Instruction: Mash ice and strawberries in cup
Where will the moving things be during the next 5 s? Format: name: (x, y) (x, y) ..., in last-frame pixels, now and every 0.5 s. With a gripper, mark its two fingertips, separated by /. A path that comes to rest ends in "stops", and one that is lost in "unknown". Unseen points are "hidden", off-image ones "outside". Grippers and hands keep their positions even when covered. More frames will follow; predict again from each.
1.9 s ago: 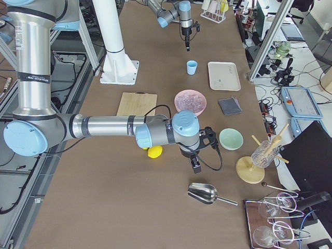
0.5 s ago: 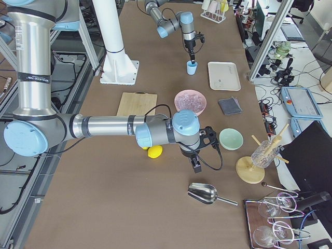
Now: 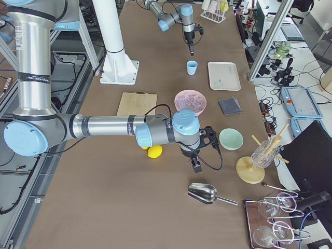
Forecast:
steel muddler with black tip: (178, 21) (178, 21) (178, 21) (178, 21) (178, 21) (179, 21) (187, 20) (194, 21) (203, 27) (211, 33) (209, 41)
robot's left gripper: (189, 50)/(191, 55) (192, 31)/(192, 36) (191, 16)/(189, 21) (188, 15)/(186, 20) (186, 17)/(185, 22) (185, 20)/(183, 23) (186, 22)/(185, 23) (204, 18)/(203, 19) (222, 15)/(222, 17) (226, 24)/(226, 25) (212, 35)/(212, 36)
robot's right gripper: (189, 151)/(196, 168) (189, 150)/(196, 167) (189, 148)/(197, 166) (190, 148)/(197, 165) (189, 148)/(196, 165) (187, 149)/(194, 167) (187, 149)/(194, 167) (186, 149)/(193, 166) (185, 147)/(192, 164) (186, 144)/(193, 160) (186, 143)/(193, 159)

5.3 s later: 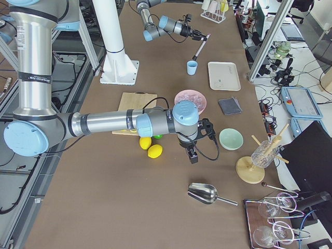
steel muddler with black tip: (201, 47) (198, 50) (199, 50) (200, 49) (202, 48) (199, 53) (198, 53) (199, 47) (198, 38) (198, 29) (190, 25)
robot's left gripper: (206, 38)/(206, 40) (203, 41)/(203, 43) (202, 44)/(202, 46) (202, 45)/(202, 47) (206, 39)/(206, 40) (204, 43)/(204, 45) (202, 46)/(202, 48) (206, 35)/(206, 36) (208, 37)/(209, 38) (204, 26)/(205, 26) (193, 18)/(193, 19)

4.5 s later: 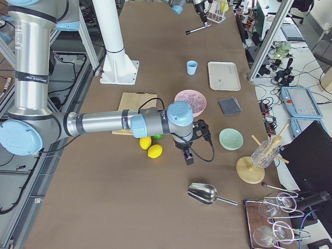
steel muddler with black tip: (198, 29) (191, 25) (183, 21) (178, 18) (177, 21) stops
robot's left gripper: (205, 26)/(205, 27) (194, 18)/(194, 19) (184, 17)/(184, 18) (183, 16)/(183, 18) (191, 10)/(191, 13) outside outside outside outside outside outside

